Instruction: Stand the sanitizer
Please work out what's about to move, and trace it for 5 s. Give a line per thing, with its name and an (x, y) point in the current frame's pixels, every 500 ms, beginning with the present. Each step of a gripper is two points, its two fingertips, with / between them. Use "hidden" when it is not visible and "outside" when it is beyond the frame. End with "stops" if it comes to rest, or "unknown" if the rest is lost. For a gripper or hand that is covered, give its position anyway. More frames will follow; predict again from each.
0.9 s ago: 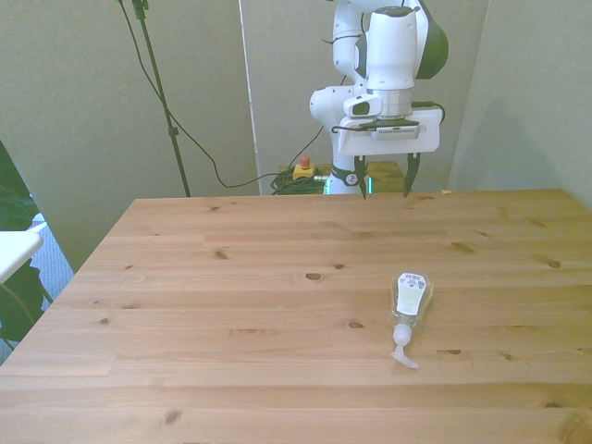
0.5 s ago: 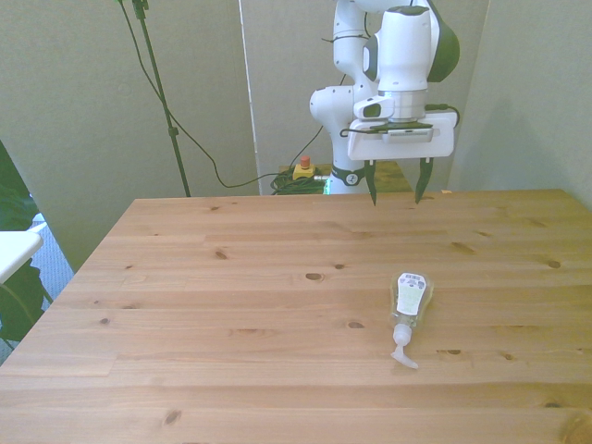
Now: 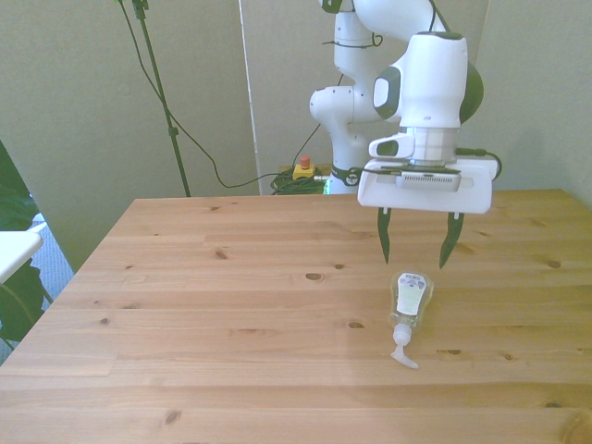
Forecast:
clear sanitizer pump bottle: (409, 310) (409, 310) (409, 310) (409, 310) (406, 309) (403, 308) (409, 304) (426, 297) (426, 302) (426, 307) (428, 308)
white gripper with black fingers: (387, 264)/(440, 268) (381, 314)/(440, 325) (379, 342)/(440, 354) (373, 345)/(430, 359) (376, 346)/(419, 357) (381, 348)/(407, 355) (391, 340)/(408, 344) (408, 317)/(427, 319) (411, 301)/(430, 304) (415, 285)/(432, 289) (413, 280)/(438, 286)

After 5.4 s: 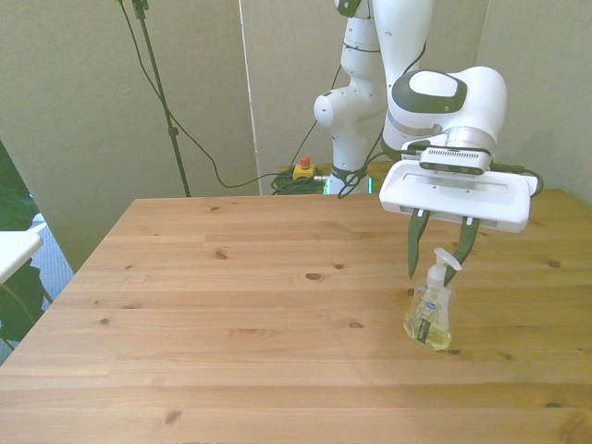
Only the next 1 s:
white gripper with black fingers: (411, 278)/(444, 287) (409, 277)/(453, 286) (408, 276)/(462, 286)

